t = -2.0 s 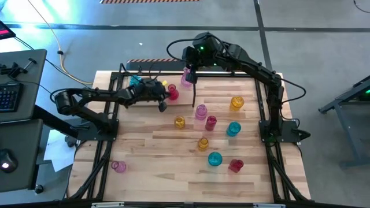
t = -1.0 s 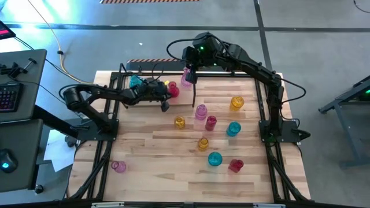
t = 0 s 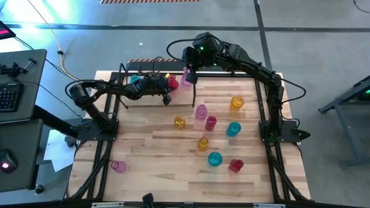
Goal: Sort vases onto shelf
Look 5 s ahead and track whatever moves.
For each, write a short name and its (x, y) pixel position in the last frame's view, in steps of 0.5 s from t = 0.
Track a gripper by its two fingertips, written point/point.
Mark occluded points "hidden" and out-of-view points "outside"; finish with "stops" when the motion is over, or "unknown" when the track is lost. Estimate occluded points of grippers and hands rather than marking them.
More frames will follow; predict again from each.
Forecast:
robot's left gripper: (175, 89)/(175, 89) (174, 87)/(174, 87) (180, 99)/(180, 99) (161, 105)/(161, 105) (150, 111)/(150, 111) stops
robot's right gripper: (181, 63)/(181, 63) (181, 63)/(181, 63) (183, 68)/(183, 68) (191, 96)/(191, 96) (209, 107)/(209, 105) (226, 107)/(229, 103) (235, 118)/(238, 114) (236, 125)/(239, 121) (235, 127)/(237, 124) stops

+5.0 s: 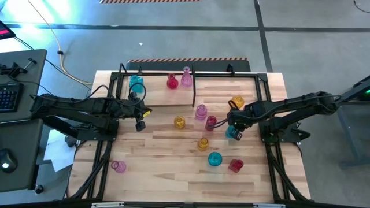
small teal glass vase: (232, 131) (231, 131) (203, 121) (186, 101) (173, 99) (173, 99) (175, 95) (175, 95) (176, 96) (177, 95) (179, 94)
robot's left gripper: (152, 110)/(152, 110) (152, 110)/(152, 111) (152, 110)/(152, 110) (152, 111)/(152, 111) (154, 111)/(154, 111) (161, 112)/(161, 112) stops
robot's right gripper: (235, 126)/(235, 126) (235, 126)/(235, 126) (205, 115)/(205, 115) (189, 95)/(189, 95) (178, 93)/(178, 93) (175, 92)/(175, 92) (177, 89)/(177, 89) (178, 90)/(178, 90) (178, 91)/(178, 91) (179, 89)/(179, 88) (178, 88)/(179, 85)

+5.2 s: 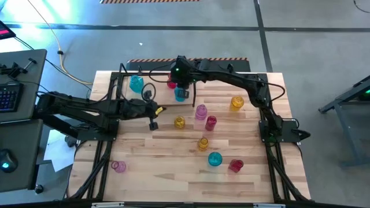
small teal glass vase: (180, 94) (180, 94) (180, 94) (180, 94) (180, 94) (180, 94) (180, 94) (180, 94) (180, 94) (178, 94) (172, 95)
robot's left gripper: (167, 108)/(167, 108) (176, 92)/(176, 92) (181, 89)/(181, 91) (176, 84)/(177, 90) (175, 95)/(175, 100) (180, 91)/(179, 96) (180, 88)/(180, 94) (180, 88)/(180, 94) (180, 89)/(180, 94) (180, 90)/(180, 94) (172, 93)/(172, 93)
robot's right gripper: (177, 82)/(178, 79) (194, 71)/(195, 67) (210, 74)/(211, 70) (222, 66)/(224, 63) (230, 65)/(232, 63) (236, 71)/(238, 68) (238, 74)/(240, 71) stops

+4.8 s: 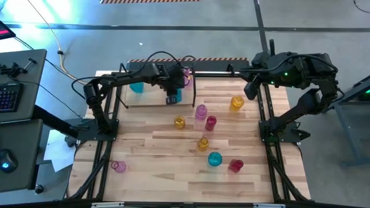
small teal glass vase: (176, 94) (165, 96) (156, 95) (148, 95) (141, 97) (139, 94) (138, 92) stops
robot's left gripper: (175, 92)/(175, 94) (164, 92)/(164, 93) (158, 92)/(158, 92) (145, 89)/(145, 90) (138, 95)/(138, 95) (137, 91)/(137, 92) (135, 89)/(136, 89) (132, 88)/(133, 88) (132, 86)/(132, 86) (135, 87)/(135, 87) (135, 87)/(136, 88)

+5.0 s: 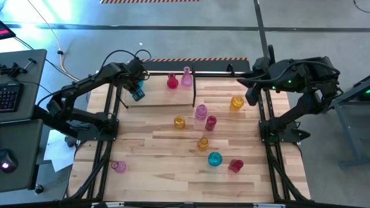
large teal glass vase: (136, 84) (136, 84) (136, 83) (136, 82) (136, 81) (136, 81) (135, 80) (135, 79) (134, 78) stops
robot's left gripper: (135, 87)/(136, 88) (134, 87)/(136, 89) (136, 86)/(138, 90) (149, 82)/(150, 84) (153, 78)/(153, 78) (150, 76)/(150, 76) (147, 76)/(147, 76) (144, 75)/(144, 75) (142, 75)/(142, 75) (139, 74)/(139, 74) (144, 74)/(144, 74)
robot's right gripper: (237, 80)/(240, 76) (237, 80)/(240, 76) (237, 80)/(240, 76) (238, 77)/(240, 74) (238, 73)/(240, 70) (231, 73)/(234, 71) stops

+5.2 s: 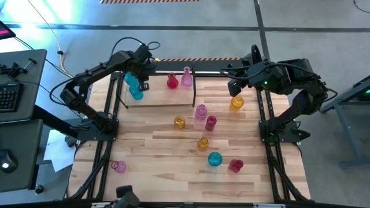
robot's left gripper: (148, 80)/(148, 80) (150, 93)/(150, 93) (148, 97)/(148, 97) (145, 95)/(145, 95) (142, 95)/(142, 95) (141, 94)/(141, 94) (141, 93)/(141, 93) (147, 99)/(147, 99) (136, 104)/(136, 104) (130, 104)/(130, 104) (129, 100)/(129, 100)

